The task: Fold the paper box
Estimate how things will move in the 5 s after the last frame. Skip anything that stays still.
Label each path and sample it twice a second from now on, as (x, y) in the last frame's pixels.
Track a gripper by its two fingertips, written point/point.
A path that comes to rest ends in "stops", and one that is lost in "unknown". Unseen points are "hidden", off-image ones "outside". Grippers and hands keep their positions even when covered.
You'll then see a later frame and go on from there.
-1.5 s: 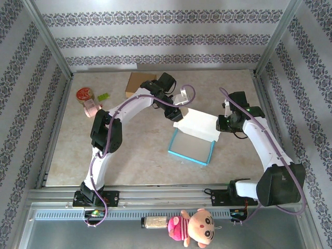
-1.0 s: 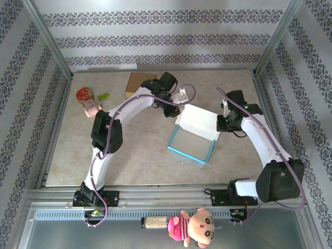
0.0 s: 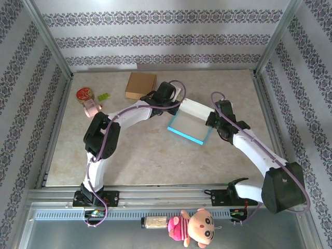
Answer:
blue paper box with white interior: (191, 121) (191, 123) (191, 126) (192, 128) (193, 130) (192, 132) stops
robot's left gripper: (176, 105)/(176, 105) (177, 109)/(177, 109) (176, 111)/(176, 111) (179, 113)/(179, 113) (178, 118)/(178, 118) (174, 132)/(175, 132) (165, 128)/(170, 129) (164, 105)/(172, 105) (173, 118)/(180, 117) (171, 133)/(175, 132) (171, 119)/(177, 119)
robot's right gripper: (214, 118)/(215, 118) (215, 118)/(216, 118) (214, 122)/(214, 123) (215, 125)/(216, 125) (215, 125)/(216, 125) (214, 129)/(214, 129) (209, 134)/(215, 136) (208, 121)/(221, 125) (206, 123)/(215, 127) (204, 140)/(212, 143) (209, 126)/(221, 132)

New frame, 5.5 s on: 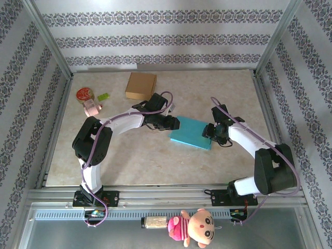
blue paper box with white interior: (191, 133) (191, 133) (191, 132) (193, 132) (194, 134) (194, 134) (186, 134) (174, 134) (173, 132) stops
robot's left gripper: (173, 128)/(178, 128) (172, 129)/(178, 129) (168, 131)/(174, 132) (175, 132)/(177, 132) (171, 134)/(175, 134) (171, 124)/(180, 124) (172, 130)/(180, 129) (150, 121)/(159, 119) (150, 130)/(159, 126) (151, 134)/(159, 129) (162, 131)/(166, 127)
robot's right gripper: (206, 135)/(215, 139) (205, 134)/(215, 139) (206, 135)/(215, 139) (206, 135)/(212, 138) (207, 137)/(214, 139) (211, 124)/(225, 130) (202, 131)/(209, 134) (188, 133)/(192, 135) stops

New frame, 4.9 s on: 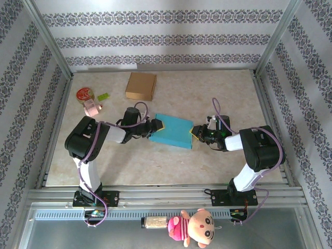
blue paper box with white interior: (172, 131) (172, 126) (169, 117) (169, 112) (160, 109) (154, 120) (153, 123) (153, 123) (156, 121) (160, 116) (161, 113)
robot's left gripper: (160, 131)/(165, 127) (164, 124)/(166, 121) (160, 114)/(162, 111) (160, 113)/(162, 110) (145, 104)/(150, 97) (119, 104)/(131, 101) (126, 126)/(135, 119) (130, 128)/(138, 120) (133, 124)/(141, 116) (135, 127)/(143, 119) (145, 119)/(149, 111)
robot's right gripper: (191, 132)/(192, 133) (194, 129)/(200, 135) (166, 137)/(180, 121) (172, 123)/(176, 114) (178, 117)/(181, 111) (172, 132)/(176, 117) (170, 107)/(180, 103) (168, 116)/(172, 117) (174, 117)/(176, 119) (178, 116)/(179, 117) (180, 114)/(181, 115)

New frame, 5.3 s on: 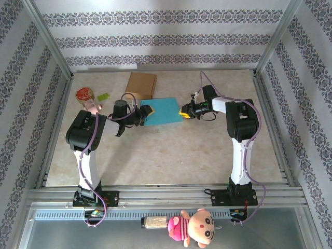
blue paper box with white interior: (161, 112) (162, 104) (157, 96) (157, 97) (160, 100) (162, 113) (167, 128) stops
robot's left gripper: (151, 116)/(154, 111) (152, 109)/(153, 106) (147, 100)/(148, 97) (146, 99)/(146, 96) (146, 97)/(147, 87) (112, 87)/(127, 92) (119, 107)/(132, 115) (123, 111)/(135, 118) (129, 111)/(139, 114) (128, 113)/(138, 116) (128, 115)/(138, 117)
robot's right gripper: (180, 113)/(181, 115) (181, 109)/(187, 114) (159, 127)/(167, 108) (163, 103)/(167, 93) (170, 105)/(172, 100) (173, 119)/(174, 114) (173, 129)/(173, 121) (170, 124)/(174, 112) (183, 122)/(191, 120) (186, 120)/(191, 118) (187, 121)/(190, 120)

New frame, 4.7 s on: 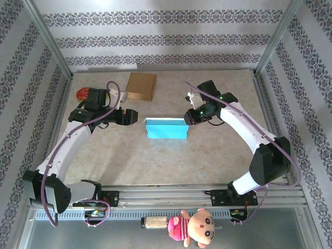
robot's left gripper: (128, 114)/(138, 116) (128, 115)/(138, 117) (129, 115)/(139, 117) (135, 120)/(141, 121) (140, 120)/(145, 121) (143, 119)/(145, 120) (145, 119)/(145, 119) (145, 119)/(145, 119) (145, 120)/(145, 120) (145, 122)/(145, 122) (145, 124)/(145, 124)

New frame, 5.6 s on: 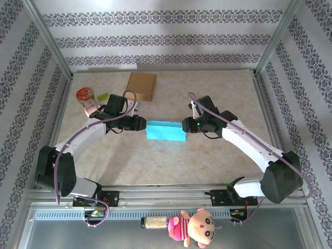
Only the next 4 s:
blue paper box with white interior: (166, 131) (167, 131) (167, 131) (166, 130) (165, 131) (165, 131) (166, 143) (168, 157) (168, 156)
robot's left gripper: (143, 125)/(147, 125) (140, 118)/(145, 118) (144, 120)/(147, 119) (145, 122)/(147, 122) (142, 123)/(147, 122) (141, 128)/(146, 127) (135, 145)/(142, 143) (144, 157)/(153, 154) (150, 155)/(155, 152)
robot's right gripper: (184, 126)/(191, 126) (184, 116)/(191, 117) (187, 122)/(190, 123) (187, 124)/(189, 125) (185, 124)/(192, 125) (183, 126)/(190, 127) (189, 150)/(198, 152) (183, 153)/(196, 156) (181, 152)/(190, 155)

